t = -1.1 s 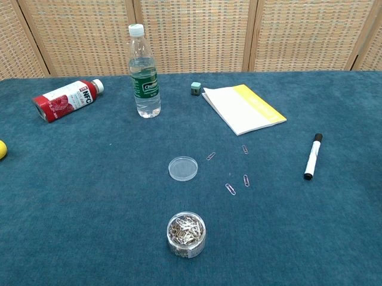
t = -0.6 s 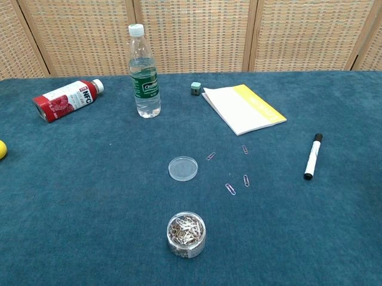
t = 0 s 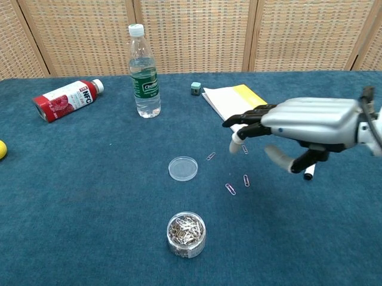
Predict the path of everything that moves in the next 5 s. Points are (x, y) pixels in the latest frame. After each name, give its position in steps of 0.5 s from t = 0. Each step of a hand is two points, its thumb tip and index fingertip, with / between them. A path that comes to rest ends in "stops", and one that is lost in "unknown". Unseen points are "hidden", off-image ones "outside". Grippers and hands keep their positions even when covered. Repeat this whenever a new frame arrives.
pink paper clip: (246, 181) (246, 181) (251, 180) (258, 178) (269, 182) (271, 184) (271, 184) (271, 184) (271, 184) (272, 184) (266, 172)
five-fingered robot hand: (267, 148)/(233, 151) (242, 164)/(221, 170) (255, 169)/(237, 177) (275, 169)/(256, 177) (283, 179)/(264, 167) (277, 184)/(259, 168) (276, 187)/(263, 172) (273, 184)/(265, 175) (274, 187)/(266, 179) (272, 186)/(271, 181) (266, 175)/(267, 171)

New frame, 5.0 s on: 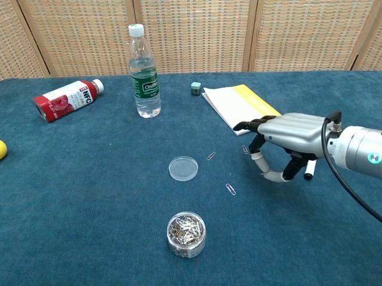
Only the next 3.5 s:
pink paper clip: (266, 172) (220, 195) (188, 223) (187, 224) (187, 229) stops
five-fingered robot hand: (266, 175)/(267, 171) (218, 199)/(220, 193) (190, 225)/(189, 220) (187, 225)/(188, 220) (189, 232)/(185, 225) (206, 223)/(180, 201) (252, 161)/(203, 109) outside

